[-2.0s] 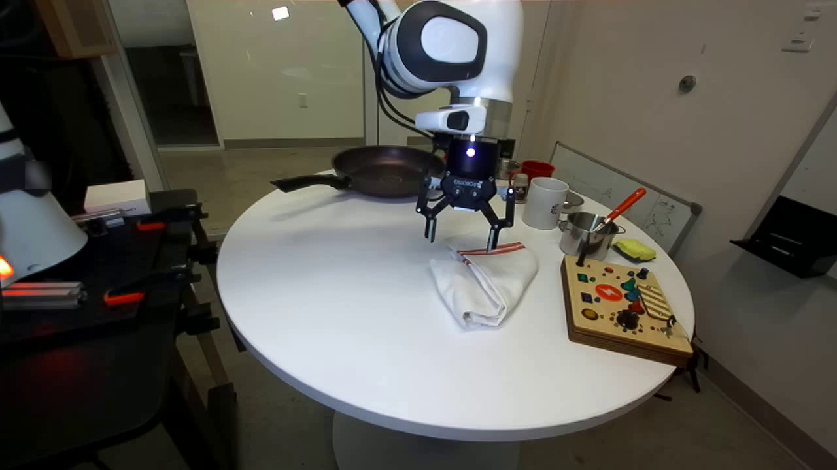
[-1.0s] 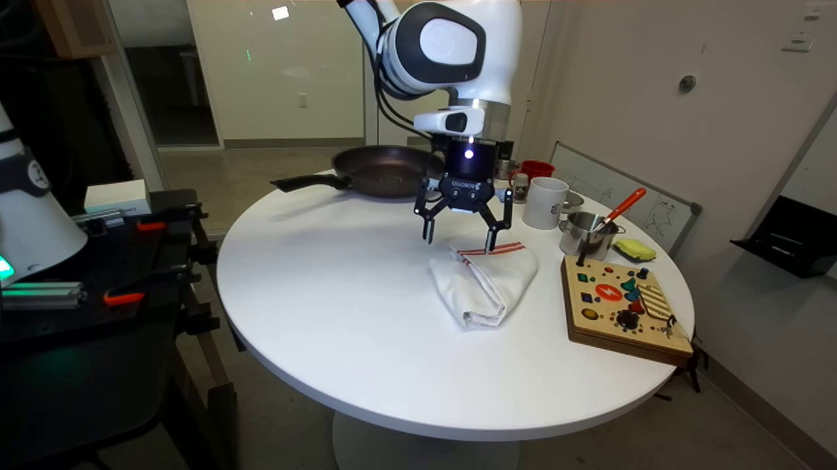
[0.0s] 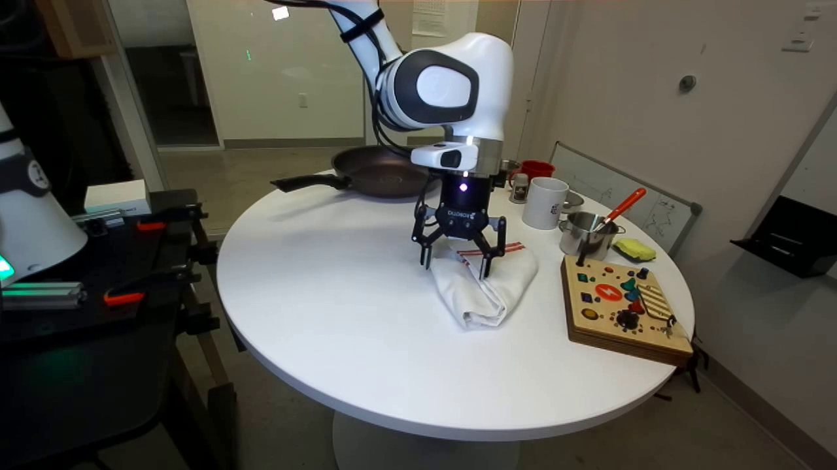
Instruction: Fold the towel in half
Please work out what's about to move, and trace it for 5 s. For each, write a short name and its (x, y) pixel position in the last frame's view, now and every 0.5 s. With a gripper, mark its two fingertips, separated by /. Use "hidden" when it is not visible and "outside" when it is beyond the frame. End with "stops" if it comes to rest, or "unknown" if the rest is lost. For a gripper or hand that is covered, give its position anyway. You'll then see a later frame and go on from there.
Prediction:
white towel with red stripes: (484, 282) (484, 282) (485, 283) (488, 285) (508, 286) (529, 288) (551, 283) (574, 264) (597, 242) (571, 265) (556, 282)
gripper: (429, 269)/(480, 278) (433, 269)/(485, 277) (437, 275)/(488, 282) (445, 286)/(472, 291) (476, 285)/(482, 286) (518, 283)/(525, 283) (545, 276)/(550, 276) (583, 248)/(588, 247) (608, 209)/(612, 207) (553, 240)/(558, 238) (547, 252)/(551, 250)

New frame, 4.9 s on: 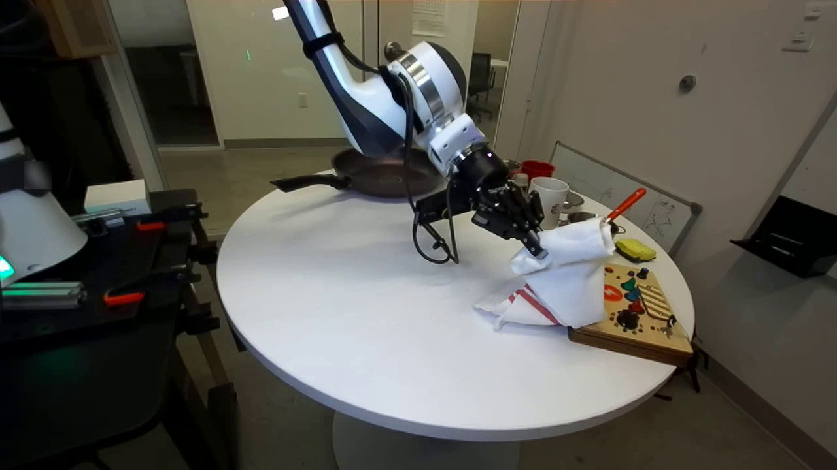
white towel with red stripes: (557, 281) (548, 289) (533, 293) (509, 284) (497, 274) (498, 269) (498, 272) (498, 272) (498, 272) (498, 276) (492, 277)
gripper: (546, 252)/(550, 250) (536, 271)/(539, 269) (518, 282)/(520, 281) (500, 272)/(502, 271) (485, 260)/(489, 257) (481, 250)/(486, 240) (498, 254)/(507, 239) (464, 254)/(480, 234) (486, 254)/(508, 227) (497, 268)/(516, 239) (495, 274)/(502, 260)

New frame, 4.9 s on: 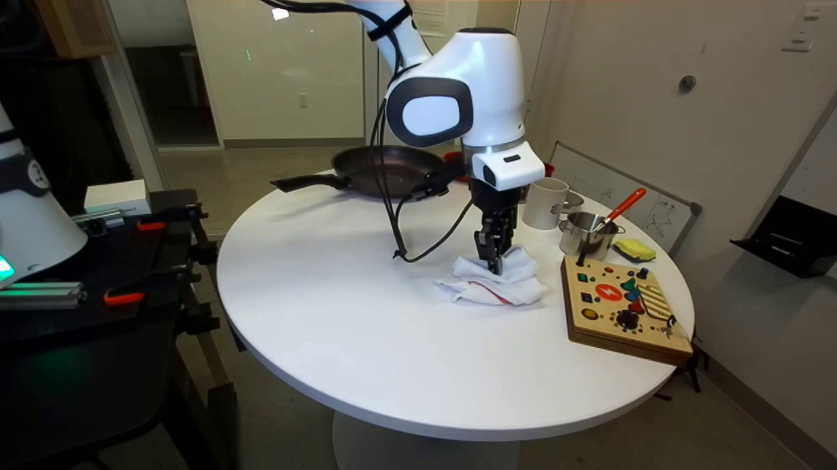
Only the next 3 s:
white towel with red stripes: (497, 278) (477, 275) (458, 272) (447, 270) (449, 271) (455, 274) (459, 277)
gripper: (496, 273)/(506, 255) (482, 270)/(484, 267) (453, 264)/(454, 262) (442, 263)/(444, 261) (443, 265)/(448, 259) (463, 266)/(473, 249) (525, 233)/(536, 215)

